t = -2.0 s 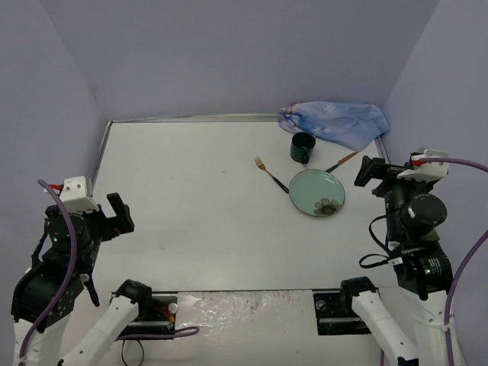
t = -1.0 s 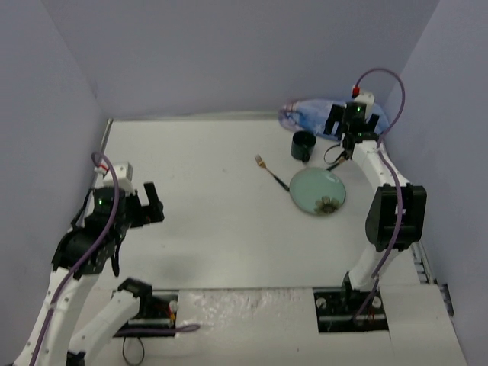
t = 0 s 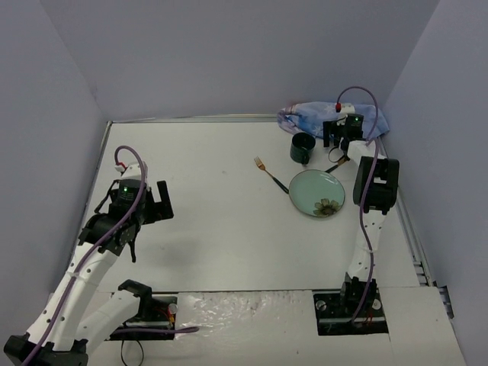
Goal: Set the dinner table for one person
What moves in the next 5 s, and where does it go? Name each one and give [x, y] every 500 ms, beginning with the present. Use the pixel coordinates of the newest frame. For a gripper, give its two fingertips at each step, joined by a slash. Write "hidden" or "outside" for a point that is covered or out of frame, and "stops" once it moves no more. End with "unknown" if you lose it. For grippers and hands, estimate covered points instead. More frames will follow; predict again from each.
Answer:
blue Elsa cloth placemat: [334, 124] [333, 114] [331, 90] [298, 108] [202, 203] [182, 228] [185, 228] [186, 228] [190, 227] [210, 226] [210, 226]
robot's left gripper: [140, 210]/[169, 205] [141, 209]/[169, 204] [139, 208]/[168, 203] [129, 199]/[159, 192] [102, 219]/[134, 209] [126, 234]/[154, 222] [139, 232]/[163, 217] [133, 206]/[152, 191] [152, 185]/[152, 184] [222, 176]/[224, 176] [187, 163]/[212, 161]
robot's right gripper: [327, 138]/[348, 136] [336, 133]/[336, 133] [352, 75]/[352, 75] [240, 46]/[240, 46] [203, 172]/[204, 172] [230, 223]/[246, 205] [232, 208]/[248, 195] [228, 209]/[243, 195] [232, 201]/[248, 186] [242, 195]/[260, 183] [250, 187]/[269, 175]

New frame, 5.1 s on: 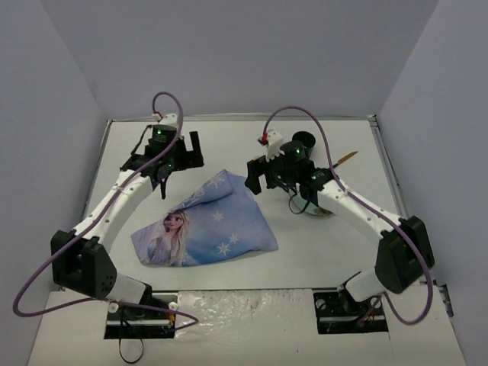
robot's left gripper: [177, 162]/[202, 159] [129, 222]/[154, 208] [130, 231]/[154, 216] [133, 232]/[157, 218] [134, 233]/[158, 219] [135, 235]/[159, 221] [135, 235]/[159, 220] [134, 238]/[158, 223] [139, 241]/[160, 225] [136, 222]/[155, 208] [144, 219]/[162, 208]
robot's right gripper: [245, 184]/[264, 173] [217, 186]/[238, 179] [216, 192]/[236, 186] [215, 188]/[235, 186] [217, 197]/[231, 196] [214, 193]/[226, 192] [216, 188]/[218, 187] [230, 182]/[230, 182] [245, 181]/[245, 181] stops

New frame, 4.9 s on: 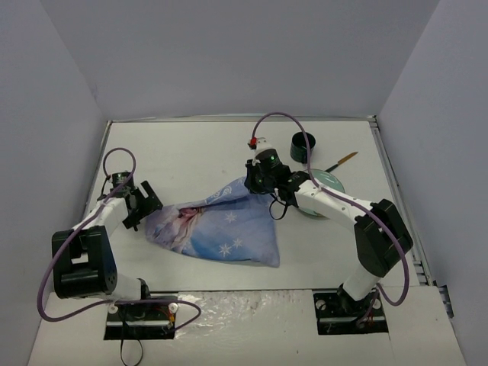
blue Elsa cloth placemat: [219, 226] [219, 226] [210, 201] [195, 159] [165, 137] [171, 156] [170, 133] [178, 135] [178, 182] [176, 201] [175, 203]
robot's left gripper: [142, 220]/[160, 208] [149, 216]/[162, 209] [162, 214]/[162, 214] [88, 125]/[88, 125] [60, 114]/[60, 114] [60, 113]/[60, 113] [72, 96]/[72, 96] [79, 117]/[79, 117] [93, 205]/[93, 205] [86, 230]/[86, 230] [81, 222]/[99, 199]
robot's right gripper: [245, 184]/[245, 184] [246, 183]/[246, 183] [247, 182]/[247, 182] [265, 123]/[265, 123] [272, 102]/[272, 102] [275, 107]/[275, 107] [251, 100]/[251, 100] [258, 124]/[258, 124] [250, 214]/[250, 214] [254, 235]/[255, 234] [239, 210]/[253, 205]

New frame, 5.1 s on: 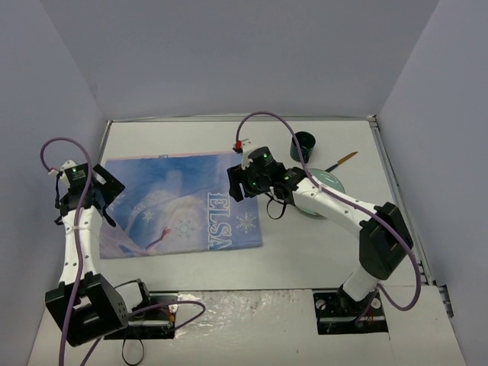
robot's left gripper: [98, 209]/[118, 190] [152, 181]/[161, 175] [179, 169]/[183, 167] [184, 162]/[187, 160] [182, 158]/[187, 156] [156, 140]/[175, 131] [131, 222]/[147, 210] [132, 241]/[144, 230] [128, 245]/[138, 233] stops
robot's right gripper: [231, 194]/[244, 187] [230, 202]/[239, 196] [221, 228]/[228, 222] [226, 238]/[233, 231] [228, 243]/[236, 235] [203, 200]/[215, 188] [220, 174]/[231, 168] [220, 178]/[230, 173] [229, 174]/[241, 169] [233, 172]/[245, 167] [235, 168]/[248, 163]

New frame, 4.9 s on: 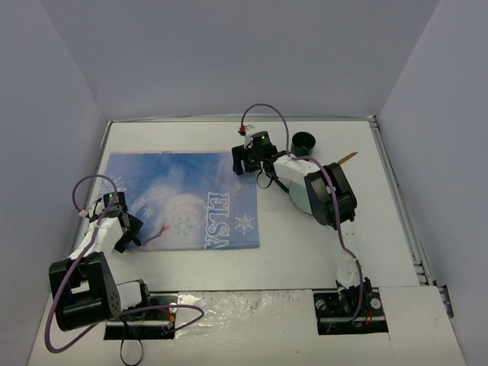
robot's left gripper: [127, 245]/[135, 233] [127, 245]/[136, 233] [127, 245]/[136, 233] [127, 245]/[136, 233] [127, 245]/[135, 233] [121, 235]/[135, 217] [116, 208]/[141, 194] [138, 220]/[164, 213] stops
robot's right gripper: [234, 169]/[247, 164] [227, 162]/[240, 156] [191, 180]/[202, 172] [205, 174]/[216, 168] [220, 161]/[233, 157] [221, 135]/[240, 128] [281, 142]/[308, 144] [327, 193]/[349, 207] [328, 208]/[340, 223] [326, 197]/[334, 210] [328, 196]/[333, 206]

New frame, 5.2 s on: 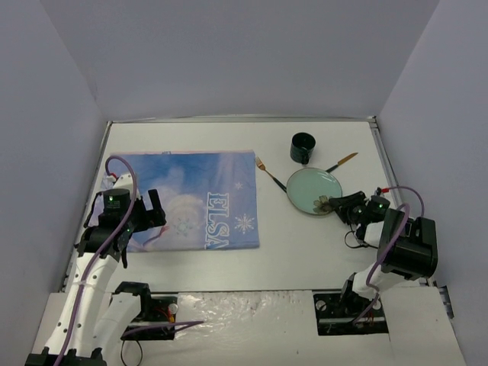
green plate with flower: [314, 191] [317, 189] [282, 180] [212, 180] [190, 187] [173, 193] stops
robot's left gripper: [137, 218]/[164, 213] [137, 218]/[164, 213] [134, 206]/[162, 200] [128, 204]/[157, 198] [132, 221]/[159, 215] [130, 218]/[158, 211] stops
robot's right gripper: [330, 201]/[332, 205] [336, 204]/[336, 204] [316, 174]/[316, 174] [227, 180]/[227, 180] [197, 186]/[197, 186] [191, 189]/[192, 190] [193, 194]/[193, 194] [194, 184]/[204, 189] [252, 154]/[270, 154] [302, 152]/[321, 152] [302, 157]/[311, 157]

